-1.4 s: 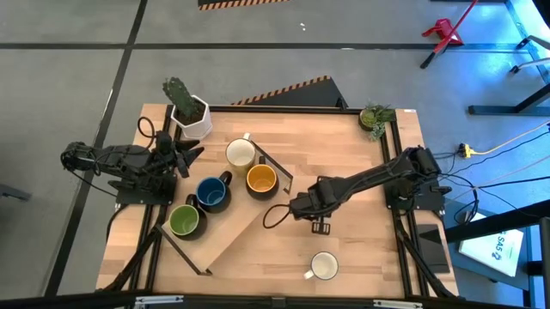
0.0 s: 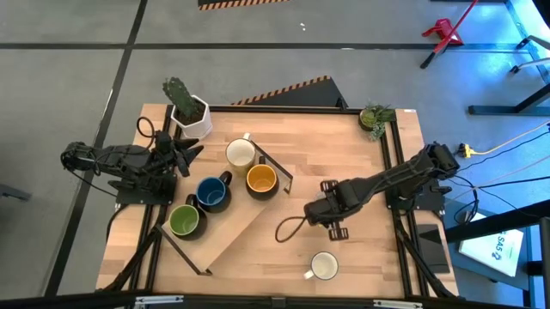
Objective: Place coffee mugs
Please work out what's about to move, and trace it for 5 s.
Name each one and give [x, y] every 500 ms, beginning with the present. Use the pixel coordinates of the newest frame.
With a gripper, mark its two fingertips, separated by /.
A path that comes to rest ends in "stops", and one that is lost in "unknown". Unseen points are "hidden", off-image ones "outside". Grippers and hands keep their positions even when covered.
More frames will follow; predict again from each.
blue and white patterned mug: hidden hidden hidden hidden hidden [269, 221] [257, 234] [248, 219] [247, 214] [245, 211] [241, 212]
robot's right gripper: [327, 212]/[327, 212] [323, 221]/[323, 212] [321, 218]/[321, 213] [315, 220]/[315, 219] [302, 228]/[302, 227] [285, 232]/[285, 232] [275, 238]/[275, 238] [262, 222]/[262, 222] [265, 218]/[265, 218] [261, 213]/[261, 213] [259, 213]/[253, 211]

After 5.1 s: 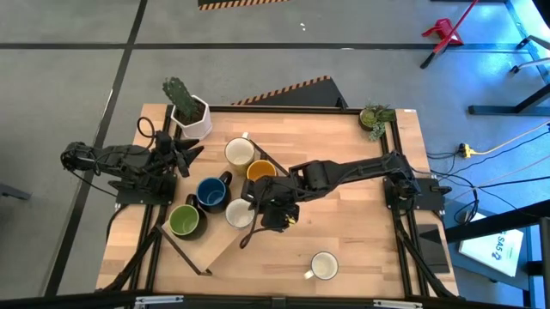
blue and white patterned mug: [240, 213] [238, 212] [236, 212] [236, 210] [237, 206] [238, 202] stops
blue and white patterned mug: [323, 266] [323, 266] [323, 266] [323, 266] [323, 266] [323, 266] hidden hidden [322, 267] [319, 269] [294, 263]
robot's left gripper: [199, 141]/[203, 147] [199, 141]/[203, 147] [199, 141]/[203, 147] [199, 141]/[203, 147] [199, 141]/[203, 147] [199, 141]/[203, 147] [199, 141]/[203, 147] [203, 148]/[206, 155] [203, 149]/[206, 156] [204, 149]/[206, 156] [186, 142]/[186, 143]
robot's right gripper: [257, 212]/[250, 209] [252, 198]/[246, 194] [249, 213]/[244, 207] [240, 242]/[240, 242] [244, 224]/[244, 224] [257, 218]/[257, 218] [312, 265]/[310, 262] [327, 294]/[322, 279] [320, 285]/[317, 272] [320, 284]/[320, 282] [309, 272]/[309, 272]

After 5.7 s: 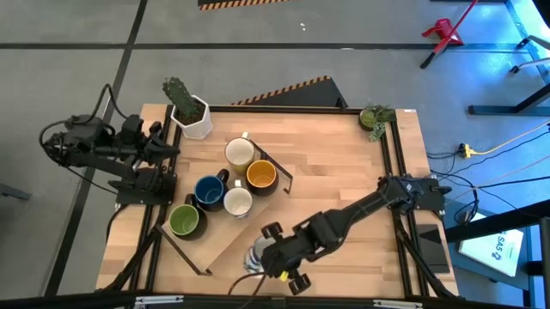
blue and white patterned mug: [260, 256] [236, 251] [230, 246] [232, 243] [233, 239] [232, 240] [230, 238] [226, 236] [220, 237] [217, 237] [214, 238]
robot's left gripper: [181, 152]/[181, 152] [181, 149]/[181, 149] [184, 151]/[184, 151] [199, 173]/[199, 173] [200, 159]/[200, 159] [205, 165]/[205, 165] [204, 164]/[204, 164] [204, 164]/[204, 164] [204, 164]/[204, 164] [204, 163]/[204, 163] [186, 160]/[186, 160]
robot's right gripper: [271, 265]/[271, 265] [253, 258]/[253, 258] [246, 252]/[246, 252] [248, 250]/[248, 250] [247, 246]/[247, 246] [244, 247]/[244, 247] [242, 246]/[242, 246] [238, 245]/[236, 242] [231, 239]/[228, 235] [230, 237]/[227, 232] [245, 238]/[242, 232]

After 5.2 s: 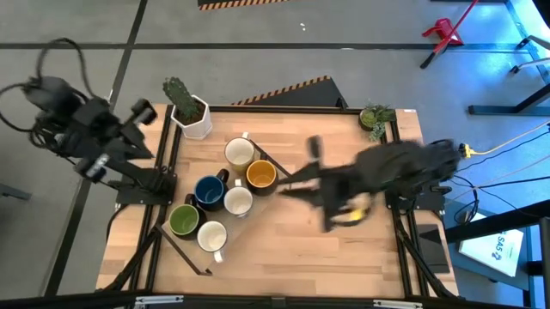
robot's left gripper: [155, 155]/[155, 155] [135, 159]/[135, 159] [144, 167]/[144, 167] [186, 187]/[186, 187] [202, 166]/[202, 166] [214, 176]/[214, 176] [213, 163]/[213, 163] stops
robot's right gripper: [274, 200]/[272, 193] [342, 153]/[341, 146] [352, 155]/[353, 149] [348, 167]/[349, 162] [344, 171]/[345, 166] [342, 175]/[342, 170] [340, 175]/[340, 171] [338, 180]/[339, 175] [351, 208]/[348, 203] stops

